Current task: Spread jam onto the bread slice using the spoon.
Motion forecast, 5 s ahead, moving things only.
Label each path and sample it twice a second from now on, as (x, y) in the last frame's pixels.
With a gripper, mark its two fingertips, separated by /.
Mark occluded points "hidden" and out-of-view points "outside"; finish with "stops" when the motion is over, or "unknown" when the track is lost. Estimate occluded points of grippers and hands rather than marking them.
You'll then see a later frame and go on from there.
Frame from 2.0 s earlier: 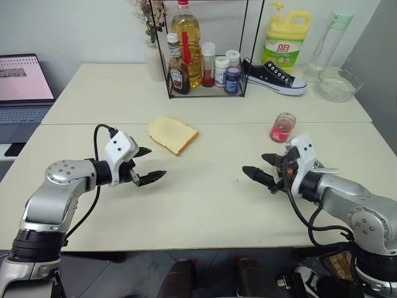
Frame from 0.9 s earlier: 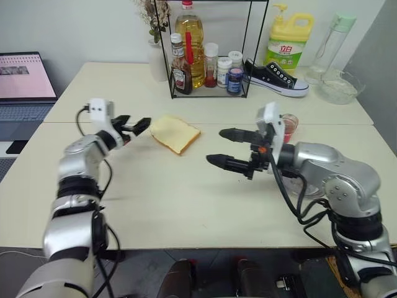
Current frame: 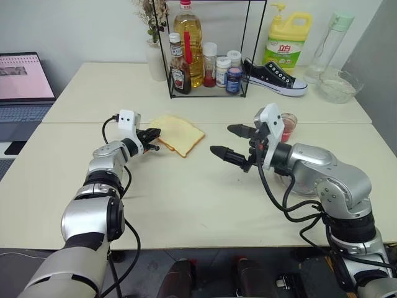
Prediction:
bread slice: (178, 135) (195, 142) (194, 198) (194, 193) (195, 187) stops
left gripper: (161, 130)/(158, 131) (188, 125)/(185, 126) (185, 178)/(183, 176) (186, 173)/(181, 164) (188, 168)/(178, 151) (193, 166)/(183, 143) (218, 169)/(212, 142) (244, 172)/(240, 141) (255, 173)/(251, 141) stops
right gripper: (210, 148)/(227, 128) (249, 177)/(262, 154) (245, 206)/(256, 180) (249, 201)/(260, 177) (252, 196)/(265, 174) (282, 184)/(294, 168) (305, 179)/(310, 163) (328, 175)/(326, 159) (335, 173)/(331, 158) (330, 173)/(326, 159) (329, 169)/(326, 160)

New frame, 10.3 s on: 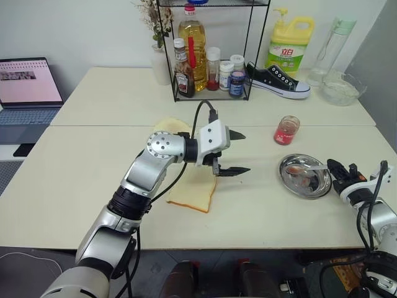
metal spoon: (309, 168) (309, 131) (306, 105) (295, 113) (291, 117) (296, 114) (306, 109) (270, 89) (221, 132) (198, 171) (199, 171)
round metal plate: (305, 176) (305, 176) (304, 174) (303, 174) (303, 174) (303, 174) (303, 174) (297, 171) (299, 173) stops
left gripper: (251, 169)/(246, 137) (247, 155)/(240, 125) (251, 140)/(242, 110) (255, 136)/(244, 106) (256, 135)/(245, 104) (256, 134)/(246, 104) (256, 133)/(245, 104) (214, 153)/(203, 126) (179, 198)/(163, 172) (171, 218)/(151, 193) (176, 212)/(155, 188)
right gripper: (329, 166)/(328, 160) (327, 121)/(325, 114) (320, 90)/(318, 83) (300, 99)/(298, 94) (293, 104)/(292, 99) (307, 102)/(305, 97) (326, 99)/(324, 92) (293, 78)/(292, 71) (235, 114)/(233, 108) (200, 152)/(199, 147) (198, 154)/(197, 150)

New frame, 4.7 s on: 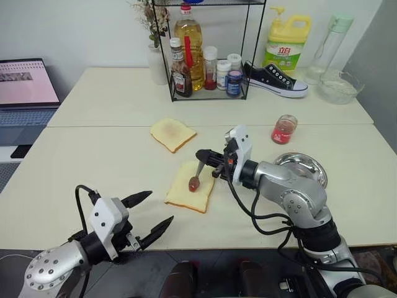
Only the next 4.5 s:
metal spoon: (197, 174) (199, 166) (200, 164) (203, 175) (200, 163) (206, 169) (215, 159) (238, 145) (276, 157) (315, 169)
left gripper: (174, 215)/(153, 191) (176, 209)/(156, 185) (177, 208)/(156, 183) (176, 211)/(157, 186) (176, 210)/(158, 185) (179, 210)/(160, 184) (185, 198)/(169, 171) (202, 181)/(191, 151) (228, 179)/(222, 150) (254, 178)/(253, 149)
right gripper: (197, 157)/(196, 153) (200, 149)/(198, 144) (206, 146)/(204, 142) (215, 159)/(212, 154) (213, 145)/(212, 141) (220, 153)/(217, 148) (229, 143)/(227, 137) (254, 129)/(252, 123) (295, 149)/(294, 142) (336, 168)/(337, 160)

